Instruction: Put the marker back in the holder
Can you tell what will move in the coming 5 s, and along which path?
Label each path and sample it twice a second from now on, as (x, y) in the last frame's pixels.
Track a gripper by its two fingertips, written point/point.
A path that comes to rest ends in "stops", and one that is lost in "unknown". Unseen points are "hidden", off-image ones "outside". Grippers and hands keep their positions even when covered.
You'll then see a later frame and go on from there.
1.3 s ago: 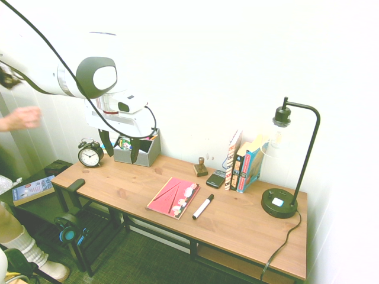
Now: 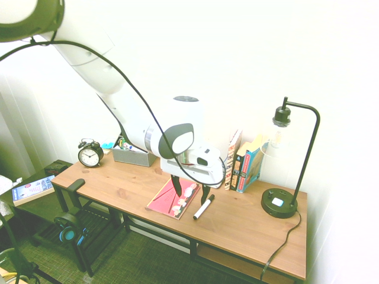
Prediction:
white marker with black cap: (204, 207) (204, 207) (204, 207) (204, 208) (192, 196) (160, 165) (129, 134) (126, 136) (134, 143) (137, 145) (136, 147)
gripper: (203, 203)/(182, 196) (211, 215)/(191, 206) (211, 215)/(196, 208) (206, 212)/(199, 209) (200, 205)/(198, 204) (145, 139)/(144, 137) (118, 121)/(118, 120) (124, 139)/(124, 138) (133, 141)/(133, 140) (136, 145)/(136, 143) (138, 146)/(138, 139)

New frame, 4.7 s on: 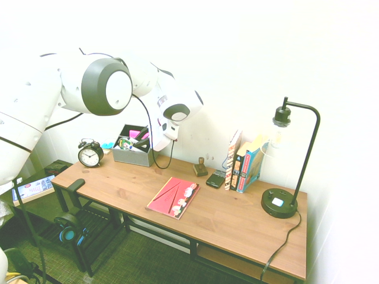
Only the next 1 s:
gripper: (137, 145)/(137, 142) (139, 148)/(138, 138) (145, 147)/(137, 133)

